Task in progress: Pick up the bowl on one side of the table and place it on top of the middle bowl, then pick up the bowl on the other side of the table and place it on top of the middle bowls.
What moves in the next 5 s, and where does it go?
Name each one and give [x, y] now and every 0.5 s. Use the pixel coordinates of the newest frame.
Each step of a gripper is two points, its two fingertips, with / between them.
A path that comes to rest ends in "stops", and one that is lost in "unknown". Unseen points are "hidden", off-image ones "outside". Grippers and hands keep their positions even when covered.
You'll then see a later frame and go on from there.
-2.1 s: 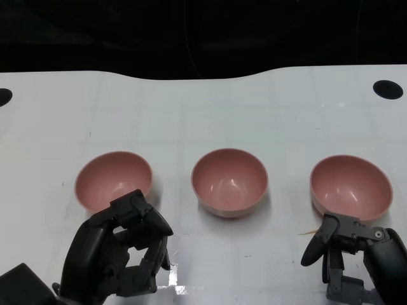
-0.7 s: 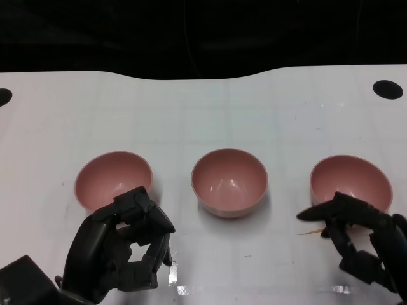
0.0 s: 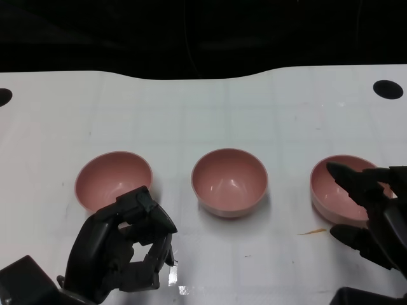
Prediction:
pink bowl: [351, 190] [352, 190] [352, 187] [329, 172] [272, 147] [245, 144] [237, 156] [230, 167] stops
left gripper: [173, 266]/[176, 232] [174, 265]/[177, 233] [174, 265]/[177, 233] [175, 265]/[178, 233] [175, 265]/[179, 234] [176, 266]/[181, 235] [177, 266]/[182, 237] [178, 267]/[184, 240] [179, 261]/[184, 233] [180, 252]/[183, 224] [178, 237]/[179, 183]
right gripper: [330, 231]/[326, 165] [334, 232]/[330, 180] [331, 231]/[328, 197] [309, 209]/[306, 183] [261, 189]/[257, 161] [239, 186]/[231, 153] [233, 194]/[219, 156] [227, 203]/[208, 158] [252, 217]/[232, 182] [285, 231]/[264, 211] [308, 264]/[287, 230]

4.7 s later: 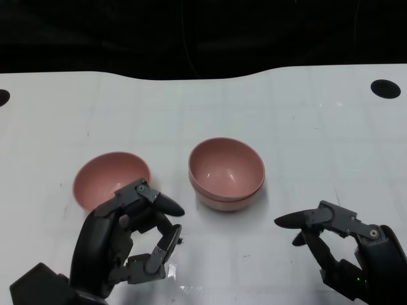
pink bowl: [114, 186] [114, 186] [114, 186] [114, 186] [114, 186] [112, 186] [132, 157] [153, 128] [208, 128] [221, 150] [223, 157]
left gripper: [181, 242]/[184, 213] [177, 233]/[176, 163] [153, 225]/[161, 151] [132, 222]/[146, 151] [120, 226]/[137, 167] [116, 224]/[139, 194] [141, 197]/[153, 168] [167, 169]/[168, 141] [211, 169]/[214, 142] [212, 191]/[223, 166] [209, 194]/[220, 157]
right gripper: [293, 244]/[274, 221] [318, 277]/[296, 236] [318, 279]/[299, 244] [316, 280]/[300, 249] [314, 281]/[297, 251] [312, 281]/[295, 252] stops

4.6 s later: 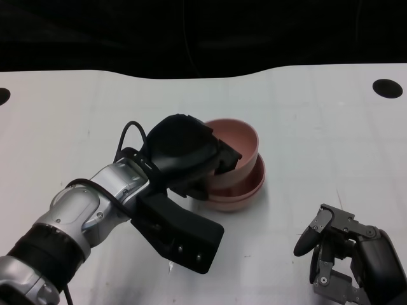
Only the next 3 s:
pink bowl: [221, 154] [223, 158] [225, 162] [226, 166] stops
left gripper: [210, 196]/[223, 171] [209, 194]/[220, 153] [209, 192]/[217, 136] [208, 190]/[214, 118] [195, 212]/[197, 150] [182, 234]/[180, 181] [169, 257]/[163, 213]

